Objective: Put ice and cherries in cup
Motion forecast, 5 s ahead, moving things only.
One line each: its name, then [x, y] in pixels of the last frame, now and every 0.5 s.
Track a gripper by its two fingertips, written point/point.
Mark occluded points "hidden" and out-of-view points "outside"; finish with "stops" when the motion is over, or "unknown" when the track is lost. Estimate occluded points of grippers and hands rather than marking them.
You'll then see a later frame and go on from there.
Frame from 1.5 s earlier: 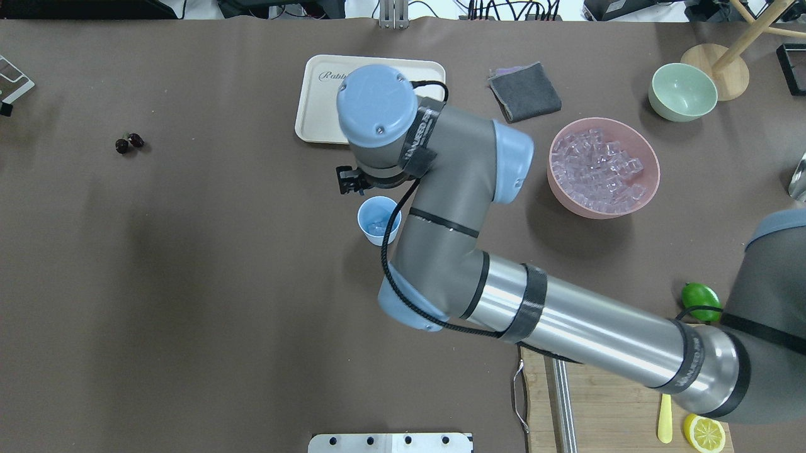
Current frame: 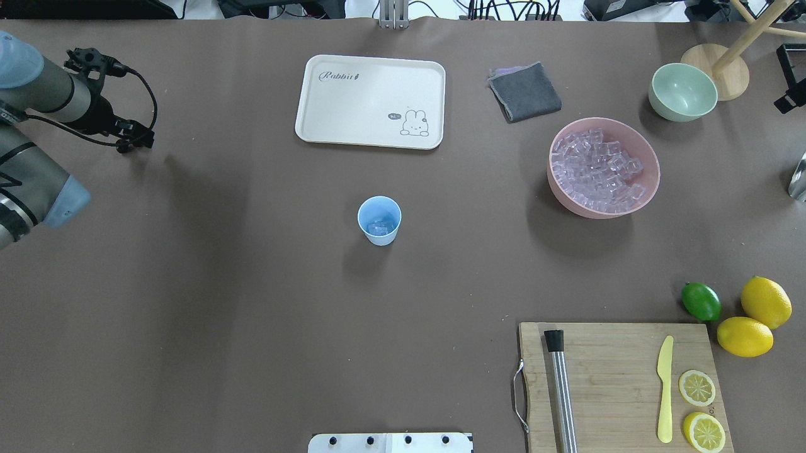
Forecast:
pair of dark cherries: [128, 143] [128, 143] [126, 144] [176, 128] [236, 107] [322, 160] [368, 194] [386, 214] [384, 221] stops
left gripper: [147, 136]/[136, 147] [142, 138]/[133, 148] [135, 138]/[128, 147] [183, 121]/[177, 129] [244, 100]/[237, 107] [332, 151]/[324, 159] [378, 185]/[371, 194] [397, 206]/[390, 215] [374, 185]/[368, 197] [220, 107]/[220, 124] outside

